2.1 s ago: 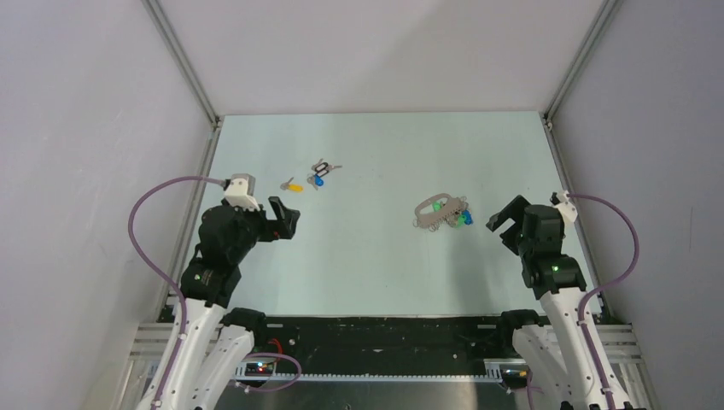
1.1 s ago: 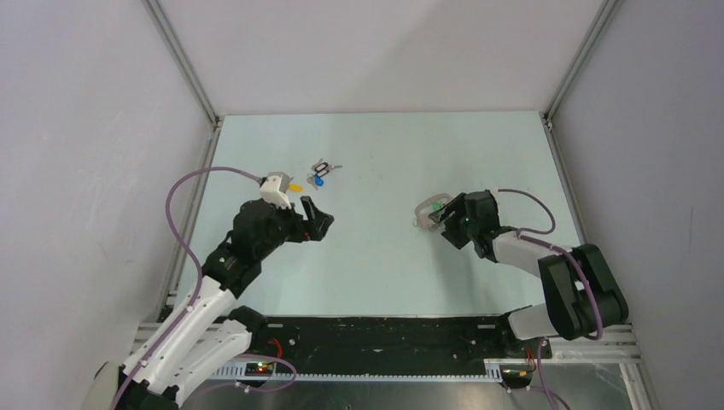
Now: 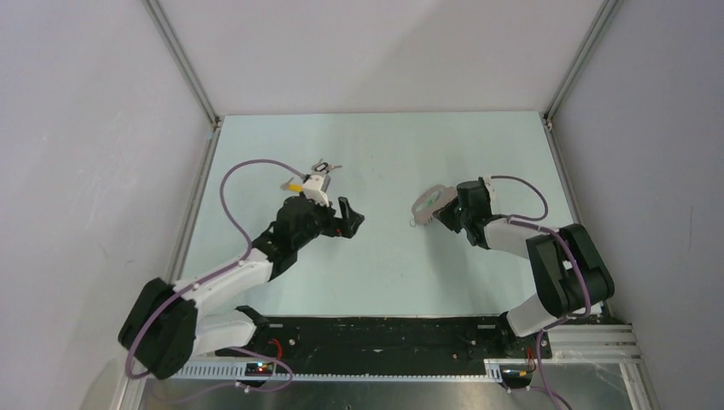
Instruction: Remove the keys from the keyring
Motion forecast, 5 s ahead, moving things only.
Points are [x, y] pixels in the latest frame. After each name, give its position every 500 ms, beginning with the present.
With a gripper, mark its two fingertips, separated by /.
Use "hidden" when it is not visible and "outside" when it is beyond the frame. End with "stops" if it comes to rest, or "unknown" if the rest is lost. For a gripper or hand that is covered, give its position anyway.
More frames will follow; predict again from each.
large metal keyring with green-tagged keys: [433, 204] [420, 210] [410, 215] [404, 216] [400, 217] [375, 218] [364, 223] [363, 230] [363, 233] stops
key with blue tag: hidden hidden hidden hidden hidden [396, 220] [391, 220] [386, 228] [386, 231] [382, 239] [381, 249]
robot's left gripper: [336, 211]/[362, 216] [355, 205]/[378, 215] [364, 205]/[385, 213] [388, 205]/[399, 209] [394, 209]/[394, 209] [370, 205]/[370, 205] [362, 210]/[362, 210] [365, 219]/[365, 219] [366, 223]/[366, 223] [364, 227]/[364, 227] [365, 229]/[365, 229]
robot's right gripper: [436, 213]/[436, 213] [424, 215]/[424, 215] [417, 224]/[417, 224] [412, 224]/[412, 224] [407, 227]/[418, 226] [422, 222]/[436, 216] [408, 230]/[422, 213] [395, 238]/[402, 219] [389, 241]/[395, 219] [386, 228]/[390, 206] [373, 234]/[373, 226]

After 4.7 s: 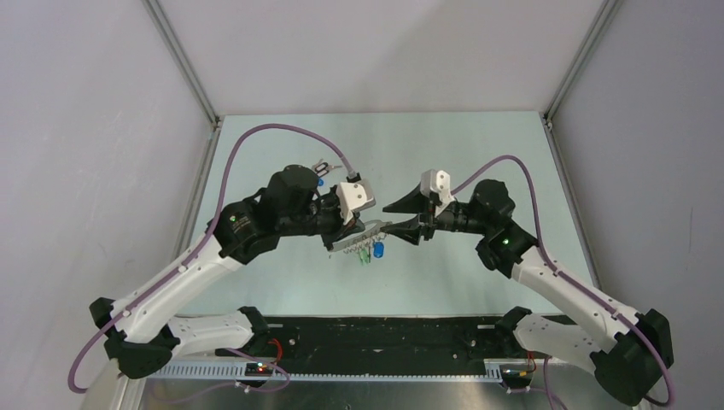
large metal keyring with green-tagged keys: [360, 237] [363, 237] [375, 215] [385, 173] [392, 146] [394, 139] [395, 137] [395, 137] [396, 136] [402, 137] [407, 180]
key with blue tag: [379, 248] [381, 250] [394, 233] [403, 203] [406, 183] stops
robot's left gripper: [364, 228]/[364, 228] [364, 231]/[364, 232] [337, 196]/[357, 224] [347, 212]/[368, 233] [376, 196]/[394, 220] [393, 181]/[410, 201] [403, 173]/[415, 187] [409, 170]/[420, 182] [410, 172]/[416, 177] [413, 175]/[413, 175] [417, 187]/[417, 187]
robot's right gripper: [380, 227]/[383, 210] [373, 234]/[373, 234] [388, 219]/[388, 219] [405, 177]/[405, 177] [410, 156]/[410, 156] [413, 149]/[413, 149] [413, 149]/[413, 149] [413, 149]/[413, 149] [414, 149]/[414, 149] [416, 148]/[416, 148] [435, 157]/[441, 156]

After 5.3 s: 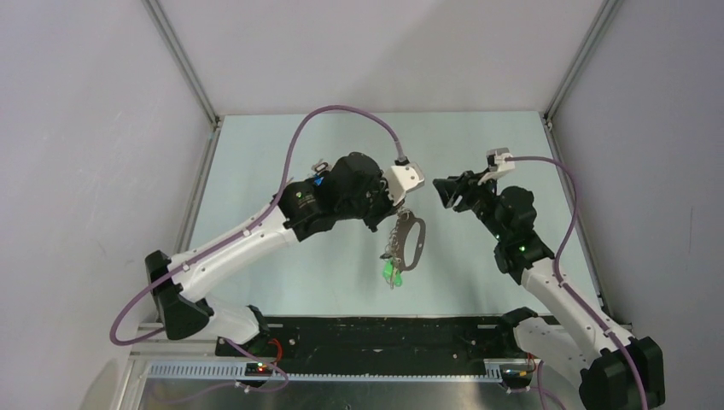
large metal keyring with green-tagged keys: [404, 242] [379, 236] [369, 217] [372, 223] [376, 224] [380, 223] [372, 238] [381, 224] [382, 225] [381, 228] [379, 233]
robot's left gripper: [395, 210]/[395, 210] [365, 208]/[365, 208] [367, 201]/[367, 201] [370, 201]/[370, 201] [375, 206]/[375, 206] [374, 208]/[374, 208] [379, 212]/[379, 212] [382, 213]/[382, 213] [378, 209]/[378, 209] [375, 207]/[375, 207] [378, 212]/[378, 212]
robot's right gripper: [435, 180]/[448, 177] [423, 197]/[431, 188] [407, 216]/[411, 206] [392, 229]/[393, 223] [383, 223]/[384, 217] [381, 221]/[381, 216] [380, 221]/[381, 214] [378, 217]/[379, 212] [381, 214]/[381, 214] [385, 218]/[385, 218] [384, 221]/[384, 221]

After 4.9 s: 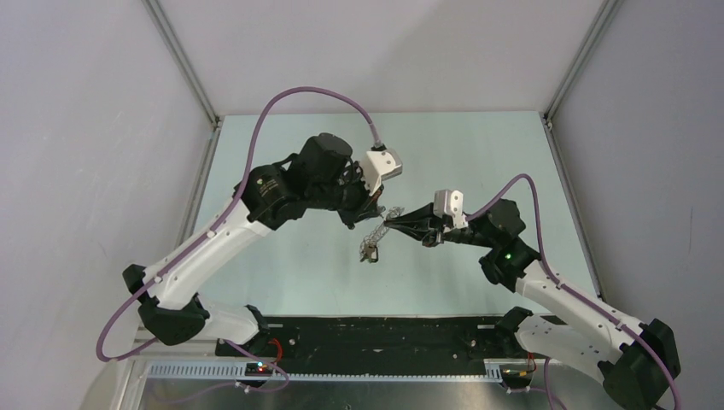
large metal keyring with green-tagged keys: [378, 233] [384, 230] [392, 224] [388, 227] [388, 232] [378, 239] [374, 236] stops
robot's left gripper: [378, 212]/[378, 212] [378, 213]/[378, 213] [373, 209]/[373, 209] [372, 211]/[372, 211] [377, 211]/[377, 211] [375, 210]/[375, 210] [372, 209]/[372, 209] [372, 211]/[372, 211] [377, 209]/[377, 209] [369, 211]/[369, 211] [371, 225]/[371, 225]
robot's right gripper: [384, 221]/[384, 221] [388, 216]/[388, 216] [386, 218]/[386, 218] [384, 221]/[384, 221] [385, 222]/[385, 222] [381, 224]/[381, 224] [377, 224]/[377, 224] [374, 223]/[374, 223] [372, 216]/[372, 215] [397, 211]/[399, 203] [391, 203]/[394, 195]

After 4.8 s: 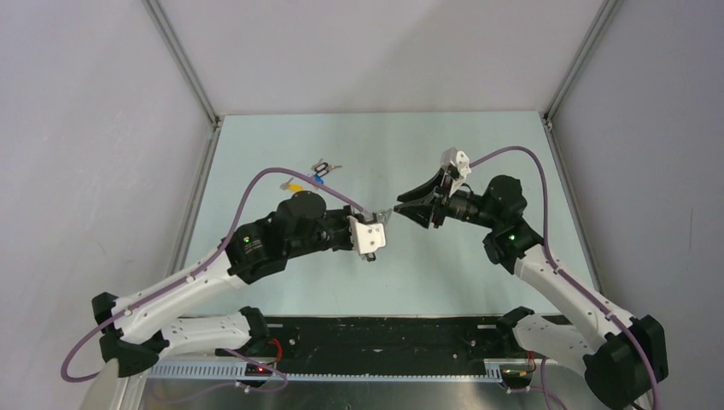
large metal keyring with green-tagged keys: [374, 230] [380, 238] [378, 247] [376, 248] [371, 250] [372, 253] [376, 253] [380, 247] [375, 247] stops
key with blue tag: [369, 216] [369, 223] [369, 227] [370, 229] [370, 229] [370, 231] [369, 232] [365, 233] [362, 235] stops
robot's left gripper: [371, 219]/[371, 219] [372, 226]/[372, 226] [370, 224]/[370, 224] [371, 226]/[371, 226] [370, 227]/[370, 227] [372, 231]/[372, 231] [371, 229]/[371, 229] [364, 232]/[364, 232] stops
robot's right gripper: [394, 206]/[398, 197] [378, 216]/[379, 209] [376, 230]/[376, 221] [374, 232]/[373, 224] [371, 233]/[370, 228] [370, 234]/[370, 229] [371, 233]/[371, 233] [375, 228]/[375, 228] [379, 219]/[379, 219] [378, 227]/[379, 221] [370, 226]/[370, 220]

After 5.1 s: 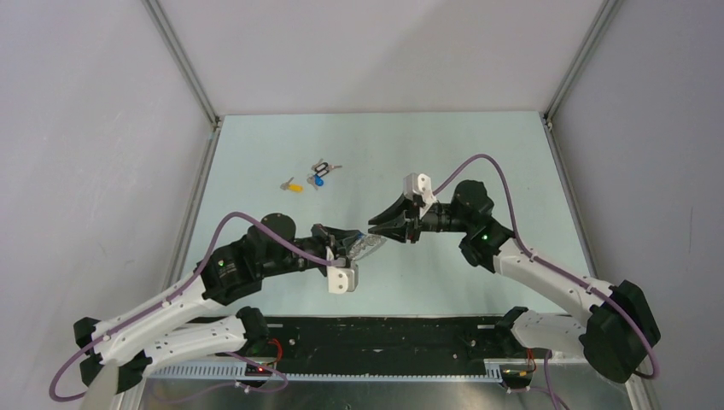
large metal keyring with green-tagged keys: [366, 247] [370, 253] [371, 254] [367, 254] [363, 254] [371, 241] [404, 226] [418, 230] [426, 213] [486, 183] [523, 152]
key with blue tag: [359, 236] [359, 237] [360, 237] [358, 236] [356, 234] [352, 238] hidden hidden [316, 172] stops
robot's left gripper: [360, 235]/[360, 235] [360, 235]/[360, 235] [360, 235]/[360, 235] [358, 234]/[358, 234] [356, 233]/[356, 233] [351, 236]/[351, 236] [344, 201]/[344, 201] [305, 157]/[305, 157] [310, 164]/[314, 162] [298, 170]/[320, 161] [281, 176]/[308, 163]
robot's right gripper: [368, 229]/[368, 222] [365, 241]/[365, 235] [361, 239]/[360, 238] [360, 240]/[360, 240] [363, 236]/[363, 236] [376, 220]/[376, 220] [407, 210]/[407, 210] [424, 213]/[424, 213] [435, 195]/[435, 195] [493, 169]/[493, 169] [545, 134]/[546, 134]

